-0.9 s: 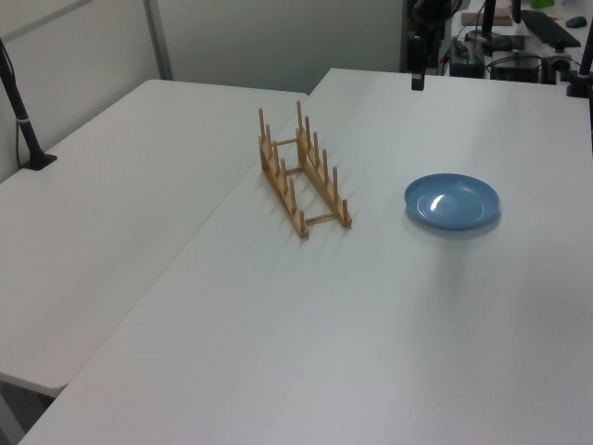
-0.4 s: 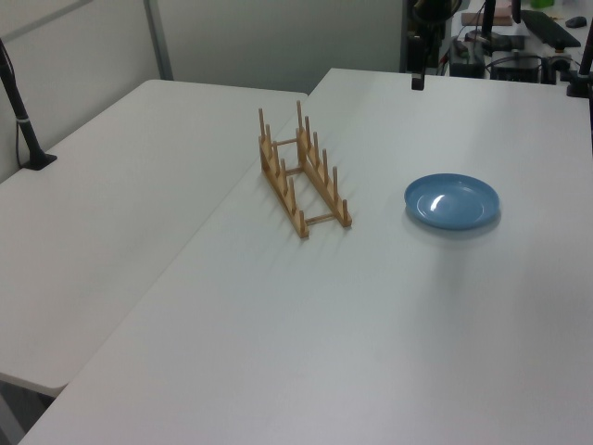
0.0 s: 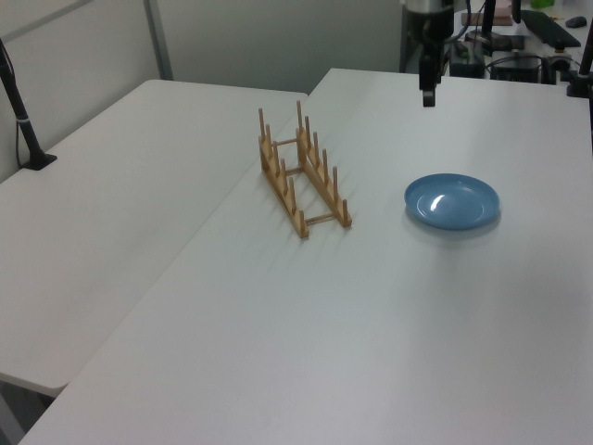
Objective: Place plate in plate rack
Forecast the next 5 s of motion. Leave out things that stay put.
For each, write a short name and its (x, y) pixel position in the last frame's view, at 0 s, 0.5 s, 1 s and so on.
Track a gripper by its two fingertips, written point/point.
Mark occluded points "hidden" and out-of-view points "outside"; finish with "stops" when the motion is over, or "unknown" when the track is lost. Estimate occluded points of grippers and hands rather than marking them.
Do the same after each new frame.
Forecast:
blue plate: (452, 201) (452, 201) (451, 200) (446, 197) (393, 149) (333, 99) (298, 90) (288, 109) (290, 130) (291, 141) (297, 143)
gripper: (434, 84)/(428, 105) (440, 143)/(447, 159) (438, 172)/(443, 181) (440, 177)/(441, 179) (397, 126)/(397, 128) (358, 72)/(357, 73) (328, 58)/(326, 59) (317, 77)/(316, 78) (316, 94)/(315, 96) (323, 79)/(308, 100) (342, 74)/(316, 96)

